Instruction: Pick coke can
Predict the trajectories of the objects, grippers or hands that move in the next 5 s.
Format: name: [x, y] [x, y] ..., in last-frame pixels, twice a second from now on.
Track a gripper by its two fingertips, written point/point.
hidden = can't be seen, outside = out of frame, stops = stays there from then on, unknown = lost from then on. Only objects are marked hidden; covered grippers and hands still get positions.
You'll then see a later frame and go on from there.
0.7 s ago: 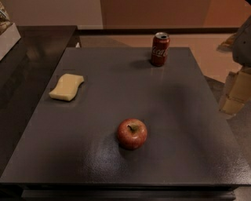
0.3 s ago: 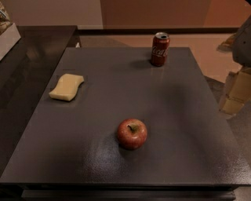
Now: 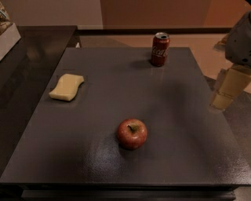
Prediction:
red Coca-Cola can: [160, 49] [160, 49] [160, 49] [160, 49] [160, 49] [160, 49] [160, 49] [161, 49] [162, 47] [162, 44] [160, 38]
robot gripper: [214, 111]/[211, 99] [195, 97]/[194, 87] [181, 85]/[182, 76] [170, 73]/[172, 65] [163, 65]/[166, 58] [158, 59]/[161, 52] [153, 53]/[156, 46] [153, 51]/[156, 44] [155, 47]/[156, 43] [155, 44]/[156, 40] [153, 38]/[155, 34]

